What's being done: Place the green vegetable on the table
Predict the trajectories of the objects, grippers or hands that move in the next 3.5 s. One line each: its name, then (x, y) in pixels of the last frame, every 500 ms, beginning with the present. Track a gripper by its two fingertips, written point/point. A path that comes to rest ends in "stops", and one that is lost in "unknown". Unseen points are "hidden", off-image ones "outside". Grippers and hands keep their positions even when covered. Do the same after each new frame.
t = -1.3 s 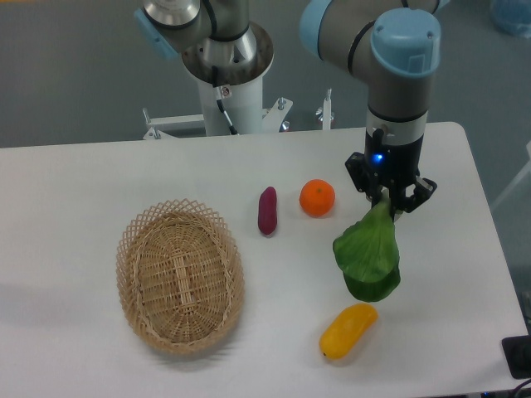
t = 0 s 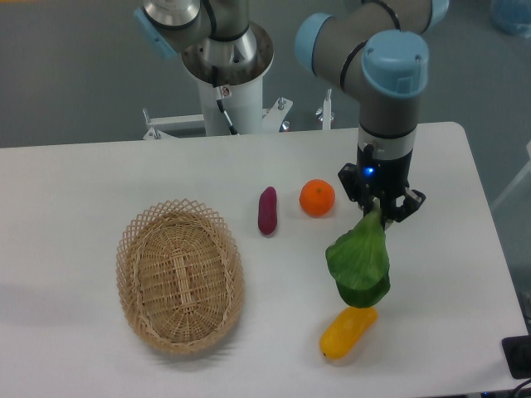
green leafy bok choy: (359, 260) (355, 258) (350, 257) (345, 256) (354, 258) stops
gripper: (381, 227)/(370, 222) (387, 235)/(378, 229) (386, 231)/(379, 225) (374, 231)/(367, 224) (389, 239)/(358, 212) (419, 246)/(377, 220) (468, 199)/(422, 169) (496, 159)/(451, 129)

